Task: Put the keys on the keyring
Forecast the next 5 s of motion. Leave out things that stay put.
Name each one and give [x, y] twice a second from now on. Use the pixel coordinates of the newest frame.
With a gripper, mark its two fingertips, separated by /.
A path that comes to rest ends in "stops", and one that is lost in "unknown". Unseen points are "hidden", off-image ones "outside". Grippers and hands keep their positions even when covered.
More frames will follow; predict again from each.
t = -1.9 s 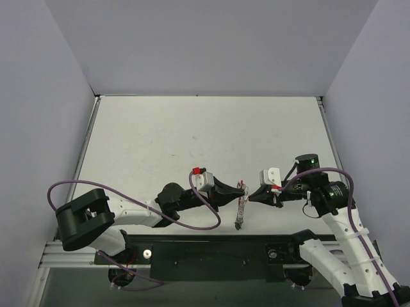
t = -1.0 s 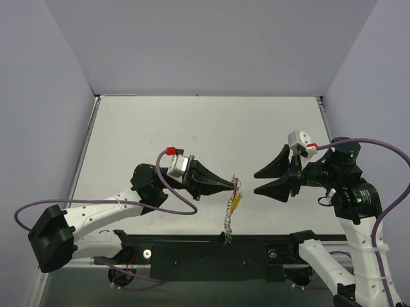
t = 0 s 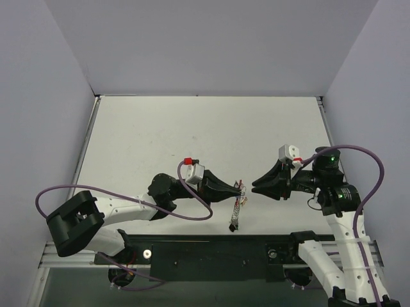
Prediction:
robot's right gripper: [252, 189]/[252, 183] [250, 198]/[250, 193] [249, 201]/[249, 190] [247, 196]/[248, 187] [247, 194]/[247, 188] [247, 195]/[247, 190] [247, 196]/[247, 188] [249, 204]/[249, 193] [248, 201]/[247, 191] [245, 198]/[245, 191] [243, 196]/[243, 191]

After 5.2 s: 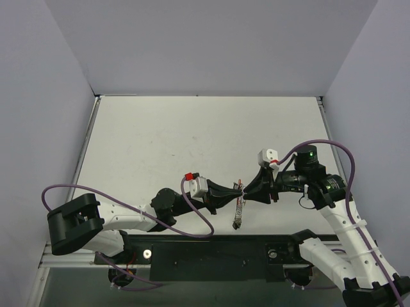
keyring with metal chain and tagged keys: [239, 204] [239, 205] [238, 203] [241, 201] [248, 205] [260, 204] [259, 206] [258, 206] [256, 206] [257, 208] [253, 204]
robot's left gripper: [242, 192]/[242, 192] [242, 191]/[242, 191] [241, 190]/[241, 190] [240, 188]/[241, 192] [230, 172]/[236, 185] [250, 194]/[252, 204] [251, 191]/[254, 200] [255, 191]/[257, 198] [257, 191]/[259, 196] [260, 195]/[260, 195] [252, 194]/[252, 194]
robot's right gripper: [243, 196]/[243, 191] [243, 196]/[243, 190] [242, 192]/[242, 190] [243, 193]/[243, 191] [251, 198]/[252, 196] [263, 194]/[263, 192] [263, 195]/[262, 193] [262, 195]/[261, 193] [261, 195]/[261, 193] [262, 196]/[262, 194] [259, 198]/[257, 189]

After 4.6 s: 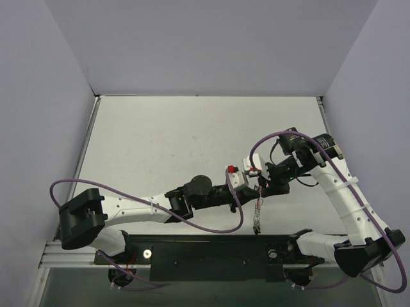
keyring with metal chain and tagged keys: [258, 209] [251, 202] [245, 196] [244, 197] [243, 199] [243, 200] [242, 203] [242, 201] [241, 206] [241, 204] [241, 200]
robot's left gripper: [260, 195]/[260, 195] [249, 192]/[249, 192] [245, 183]/[245, 183] [244, 183]/[244, 183] [243, 186]/[243, 186] [239, 183]/[241, 188] [233, 182]/[236, 192] [242, 189]/[243, 196] [243, 188]/[243, 190] stops
robot's right gripper: [262, 196]/[262, 194] [259, 194]/[257, 184] [254, 189]/[252, 181] [249, 185]/[248, 180] [246, 188]/[245, 186] [248, 190]/[248, 188] [248, 191]/[247, 189] stops

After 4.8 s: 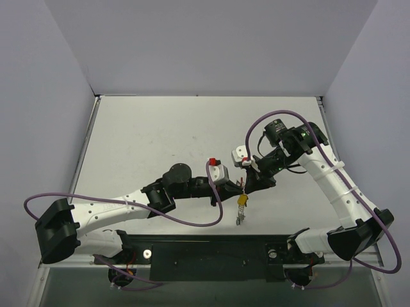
keyring with metal chain and tagged keys: [242, 201] [241, 197] [240, 194] [240, 190] [238, 187] [237, 184] [234, 185] [231, 188] [230, 188] [231, 186] [233, 191]
robot's left gripper: [242, 190]/[243, 191] [243, 191]/[243, 191] [238, 188]/[238, 188] [238, 179]/[238, 179] [236, 173]/[236, 173] [235, 171]/[235, 171] [231, 172]/[231, 172] [229, 176]/[229, 176] [232, 175]/[232, 175] [230, 171]/[230, 171] [231, 179]/[231, 179]
robot's right gripper: [246, 193]/[245, 191] [246, 194]/[245, 192] [252, 186]/[252, 180] [246, 178]/[248, 174] [244, 182]/[247, 177] [242, 181]/[243, 178] [244, 178]/[245, 177] [244, 187]/[245, 185] [242, 192]/[243, 190] [254, 186]/[254, 175] [241, 184]/[238, 176]

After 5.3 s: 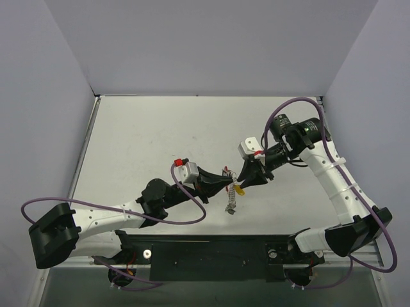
keyring with metal chain and tagged keys: [232, 190] [233, 192] [233, 191] [233, 191] [234, 192] [234, 192] [235, 192] [235, 193] [235, 195] [245, 193] [246, 189]
robot's left gripper: [232, 179]/[232, 179] [233, 179]/[233, 179] [233, 180]/[233, 180] [234, 179]/[234, 179] [234, 180]/[234, 180] [235, 180]/[235, 180] [235, 180]/[235, 180] [235, 181]/[235, 181] [235, 181]/[235, 182] [222, 170]/[231, 186] [243, 174]/[247, 186]
robot's right gripper: [240, 187]/[237, 182] [242, 188]/[240, 181] [241, 189]/[239, 183] [241, 190]/[238, 183] [243, 188]/[241, 181] [240, 189]/[237, 182] [244, 185]/[241, 178] [239, 187]/[237, 182] [239, 186]/[238, 184] [249, 184]/[248, 182] [250, 179]/[250, 177]

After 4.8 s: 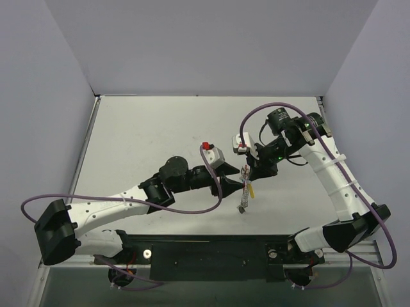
robot's left gripper: [239, 171]/[245, 185] [245, 177]/[247, 185] [246, 177]/[247, 181] [246, 177]/[247, 180] [246, 176]/[247, 180] [247, 178]/[247, 178] [241, 179]/[241, 179] [238, 169]/[238, 169] [240, 170]/[240, 170] stops

